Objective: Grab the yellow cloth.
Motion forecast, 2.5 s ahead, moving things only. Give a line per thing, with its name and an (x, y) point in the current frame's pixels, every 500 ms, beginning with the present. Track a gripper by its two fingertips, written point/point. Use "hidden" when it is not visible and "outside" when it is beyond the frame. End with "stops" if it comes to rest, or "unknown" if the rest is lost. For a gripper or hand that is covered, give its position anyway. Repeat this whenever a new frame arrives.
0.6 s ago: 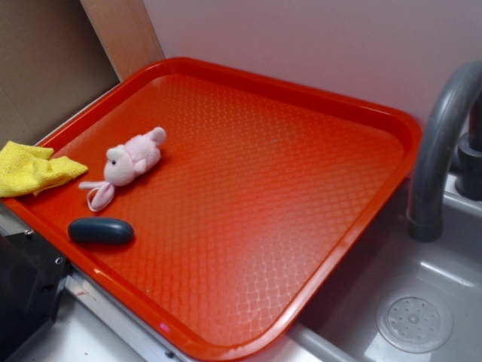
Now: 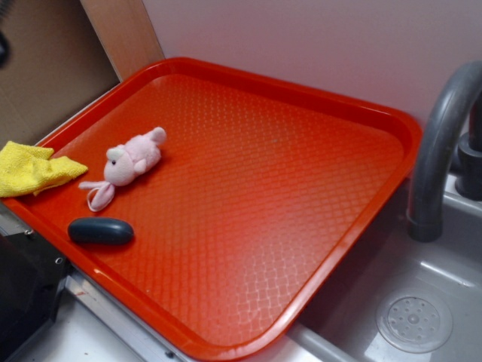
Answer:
yellow cloth: (32, 170) (32, 171) (32, 172) (32, 173) (33, 166) (34, 159)
robot's right gripper: outside (13, 83)/(15, 107) (15, 131)/(18, 168) (29, 145)/(31, 183) (35, 159)/(40, 182) (46, 131)/(52, 142)

